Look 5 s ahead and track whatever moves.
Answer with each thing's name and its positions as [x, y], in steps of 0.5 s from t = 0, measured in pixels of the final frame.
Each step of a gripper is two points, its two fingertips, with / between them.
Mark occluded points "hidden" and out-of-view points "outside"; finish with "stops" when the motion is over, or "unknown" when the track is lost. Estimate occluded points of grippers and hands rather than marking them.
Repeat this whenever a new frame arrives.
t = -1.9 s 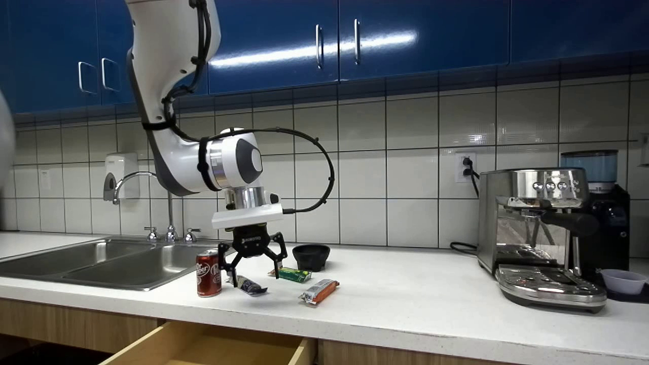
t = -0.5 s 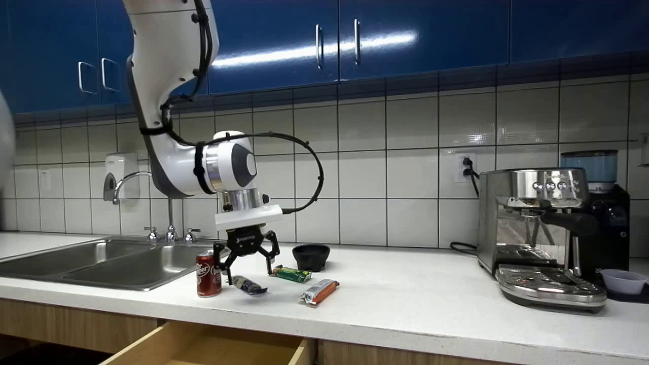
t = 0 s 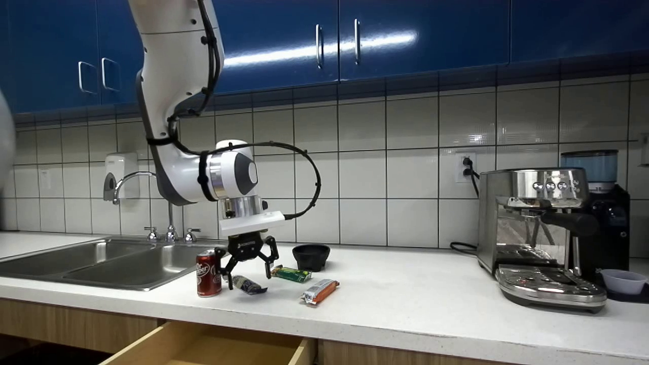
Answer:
dark wrapped snack bar: [248, 285] [248, 285] [251, 283] [256, 280] [261, 274] [262, 267] [259, 266] [251, 277] [242, 298] [233, 318] [228, 329]
gripper: [267, 278]/[233, 289] [265, 279]/[233, 290] [265, 282]/[236, 292] [259, 284]/[248, 288] [267, 275]/[257, 279] [269, 267]/[259, 271] [265, 266]/[254, 270] [258, 279]/[245, 282] [249, 305]/[234, 309] [242, 322]/[225, 326] [238, 331]/[222, 335]

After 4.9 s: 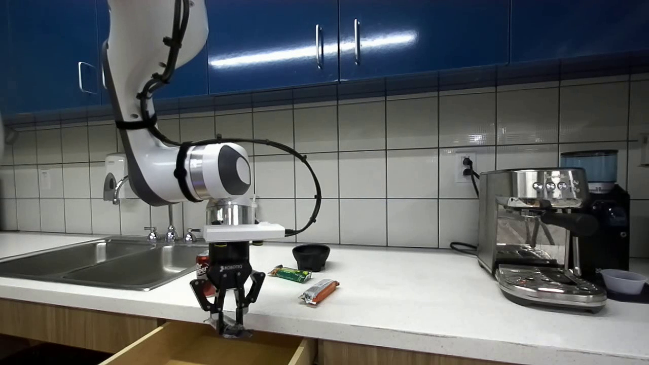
dark wrapped snack bar: [229, 327] [224, 334] [218, 342] hidden hidden hidden hidden hidden hidden hidden hidden
gripper: [239, 329]/[222, 334] [234, 337]/[218, 342] [228, 345]/[214, 350] [239, 332]/[208, 342] [250, 307]/[216, 318] [264, 278]/[234, 288] [273, 264]/[249, 273] [288, 267]/[270, 277] [294, 265]/[280, 276] stops

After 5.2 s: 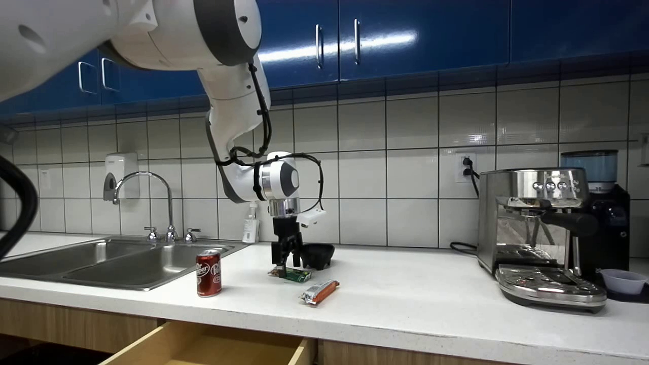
green wrapped snack bar: [290, 274] [290, 274] [290, 273] [291, 270] [291, 257] [283, 251] [272, 250] [258, 253] [241, 266] [224, 288] [210, 311]
gripper: [296, 267]/[285, 278] [296, 270]/[285, 280] [295, 274]/[289, 280] [296, 272]/[291, 277] [296, 258]/[292, 262] [290, 247]/[285, 251] [279, 250]/[271, 254] [263, 254]/[252, 257] [249, 268]/[235, 271] [232, 290]/[214, 293] [218, 316]/[198, 319]

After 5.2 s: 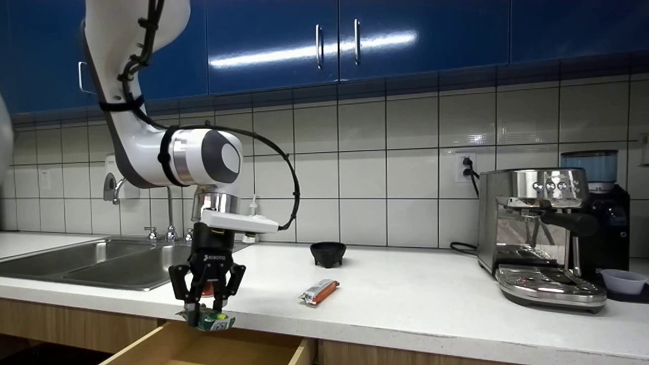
green wrapped snack bar: [206, 319] [202, 337] [199, 346] hidden hidden hidden hidden hidden hidden hidden hidden
gripper: [215, 322]/[196, 326] [212, 339]/[195, 345] [209, 348]/[193, 354] [223, 335]/[191, 347] [235, 310]/[203, 320] [244, 282]/[209, 288] [257, 261]/[218, 264] [270, 258]/[231, 262] [283, 269]/[246, 273] [296, 274]/[260, 277] [306, 268]/[271, 270]

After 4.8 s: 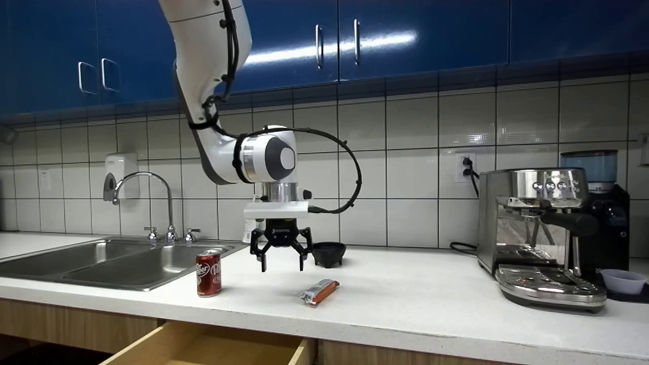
orange and silver snack bar: [319, 292] [319, 292] [319, 292] [319, 292] [319, 292] [319, 292] [319, 290] [320, 287] [307, 284] [287, 287] [262, 295]
gripper: [301, 270]/[266, 271] [315, 269]/[280, 272] [327, 278]/[292, 279] [333, 279]/[299, 280] [335, 286]/[301, 285] [334, 291]/[303, 289] [328, 292]/[313, 291] [330, 289]/[315, 288] [319, 283]/[305, 283] [298, 287]/[282, 287] [272, 297]/[256, 297]

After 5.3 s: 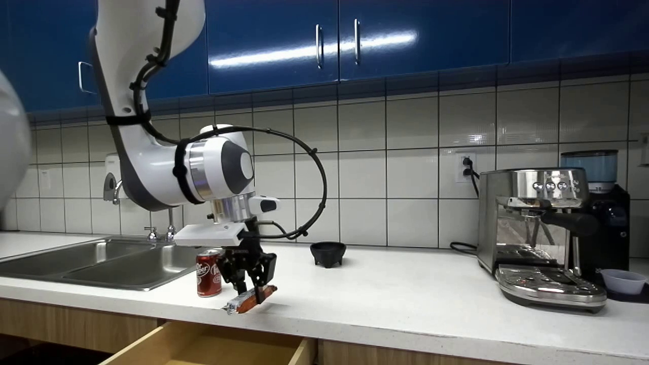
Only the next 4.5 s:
orange and silver snack bar: [249, 299] [222, 319] [205, 337] [201, 347] hidden hidden hidden hidden hidden hidden
gripper: [261, 301]/[245, 301] [233, 323]/[218, 320] [217, 339]/[204, 334] [213, 351]/[201, 345] [215, 358]/[196, 347] [218, 351]/[187, 339] [205, 356]/[168, 343] [185, 356]/[143, 344] outside/[103, 359] outside

